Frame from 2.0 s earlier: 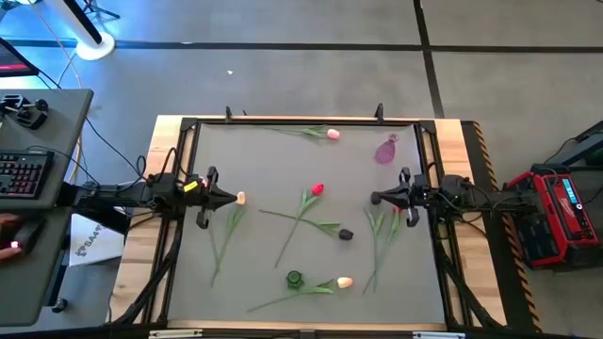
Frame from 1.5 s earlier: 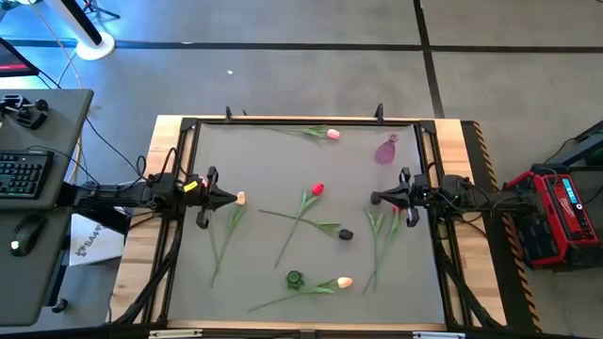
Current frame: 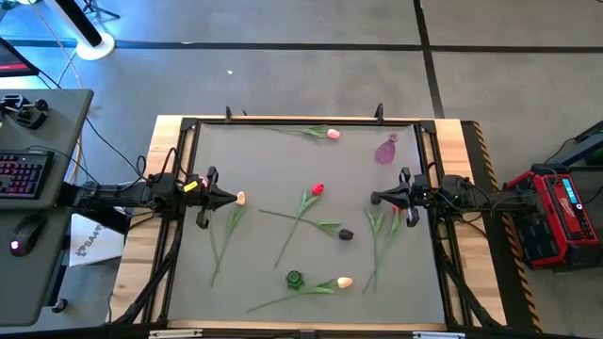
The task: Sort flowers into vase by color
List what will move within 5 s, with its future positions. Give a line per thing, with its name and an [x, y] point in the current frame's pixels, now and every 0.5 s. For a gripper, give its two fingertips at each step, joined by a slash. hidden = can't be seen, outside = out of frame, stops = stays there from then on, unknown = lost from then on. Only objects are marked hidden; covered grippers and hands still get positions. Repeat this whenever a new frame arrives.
robot's left gripper: [237, 200]/[237, 200] [237, 200]/[237, 200] [232, 183]/[232, 183] [221, 169]/[221, 169] [233, 164]/[233, 165] [258, 150]/[260, 154] [271, 159]/[273, 161] [273, 175]/[276, 178] [274, 180]/[277, 183] [274, 186]/[278, 189] [282, 193]/[285, 196]
robot's right gripper: [379, 195]/[379, 195] [379, 194]/[379, 194] [388, 171]/[388, 171] [408, 143]/[408, 143] [395, 152]/[395, 152] [371, 162]/[371, 162] [374, 212]/[374, 212] [380, 213]/[380, 213] [375, 212]/[375, 212] [370, 214]/[370, 214] [372, 222]/[372, 222]

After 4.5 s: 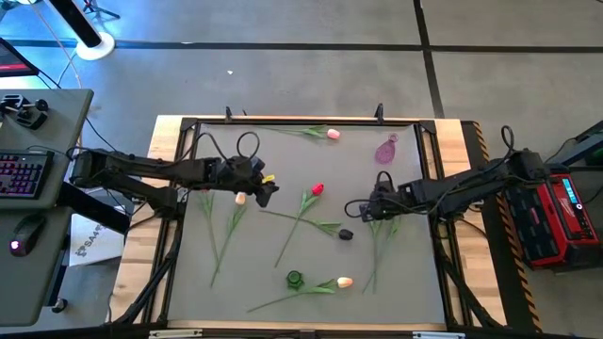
black tulip: [375, 234] [375, 234] [375, 234] [372, 227] [370, 221] [366, 207] [364, 165] [387, 132] [408, 109] [411, 99] [404, 96]
robot's left gripper: [274, 186]/[278, 189] [282, 193]/[285, 196] [290, 199]/[293, 203] [289, 192]/[293, 195] [292, 188]/[295, 192] [289, 160]/[291, 164] [275, 143]/[277, 148] [276, 142]/[277, 147] [273, 141]/[275, 146] [273, 141]/[275, 147] [274, 147]/[275, 152]
robot's right gripper: [370, 214]/[370, 214] [372, 222]/[372, 222] [368, 220]/[379, 218] [371, 208]/[379, 208] [371, 210]/[372, 209] [356, 185]/[356, 185] [365, 146]/[365, 146] [399, 113]/[399, 113] [416, 88]/[416, 88] [414, 82]/[414, 82] [407, 77]/[407, 77]

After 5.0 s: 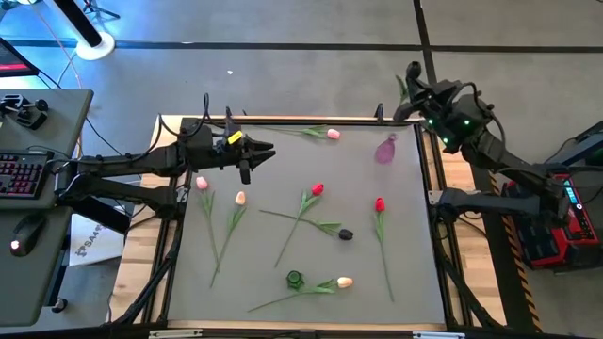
black tulip: [404, 96] [403, 99] [401, 101] [399, 104] [398, 107] [399, 110] [396, 120] [395, 126] [395, 128] [395, 125] [400, 120]
robot's left gripper: [274, 147]/[275, 152] [273, 145]/[275, 151] [269, 142]/[271, 148] [264, 124]/[266, 130] [257, 104]/[261, 113] [258, 106]/[263, 118] stops
robot's right gripper: [407, 77]/[407, 77] [406, 78]/[406, 78] [406, 80]/[406, 80] [401, 89]/[401, 89] [401, 95]/[401, 95] [395, 100]/[395, 100] [394, 109]/[394, 109] [402, 113]/[402, 113] [395, 117]/[395, 117] [396, 115]/[396, 115] [397, 106]/[404, 102]

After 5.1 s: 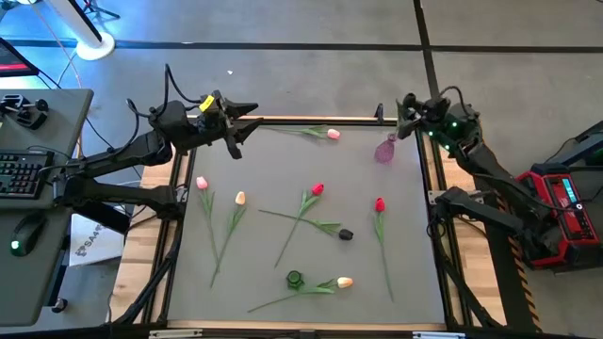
black tulip: [400, 119] [388, 119] stops
black tulip: [314, 224] [314, 224] [314, 224] [314, 224] [314, 224] [314, 224] [314, 224] [314, 224] [314, 224] [325, 221] [327, 215]
robot's right gripper: [399, 103]/[406, 99] [421, 75]/[430, 69] [414, 83]/[422, 77] [375, 124]/[379, 118] [334, 149]/[340, 145] [318, 177]/[325, 176] [310, 212]/[316, 217] [315, 218]/[320, 225] [327, 227]/[333, 233] [339, 226]/[347, 230] [343, 213]/[352, 214]

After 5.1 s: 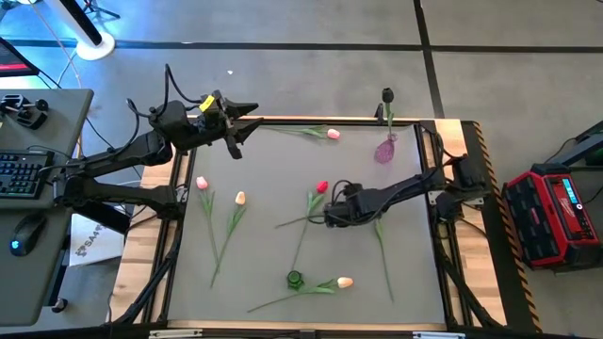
black tulip: [327, 214] [326, 211] [326, 211] [325, 211] [324, 210] [322, 209] [319, 199] [318, 178] [323, 157] [334, 130] [373, 111]
red tulip: [308, 219] [308, 219] [308, 219] [308, 219] [308, 219] [309, 219] [303, 215] [295, 211] stops
robot's right gripper: [342, 209]/[350, 209] [321, 197]/[330, 198] [315, 208]/[321, 215] [319, 207]/[324, 214] [319, 209]/[324, 214] [323, 207]/[324, 209] [314, 203]/[314, 203] [315, 188]/[315, 188] [322, 160]/[322, 160] [333, 136]/[333, 136] [368, 117]/[368, 117]

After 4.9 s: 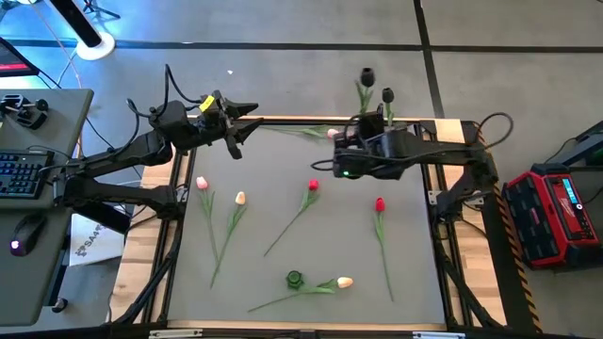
black tulip: [365, 110] [405, 113] [432, 120] [442, 118] [443, 116] [429, 117] [401, 102] [415, 94] stops
robot's right gripper: [363, 120]/[363, 120] [400, 119]/[400, 119] [422, 129]/[422, 129] [436, 124]/[436, 124] [431, 124]/[431, 124] [413, 131]/[413, 131] [385, 111]/[385, 111] [405, 101]/[405, 101] [407, 103]/[407, 103] [402, 105]/[402, 105] [400, 107]/[406, 105]

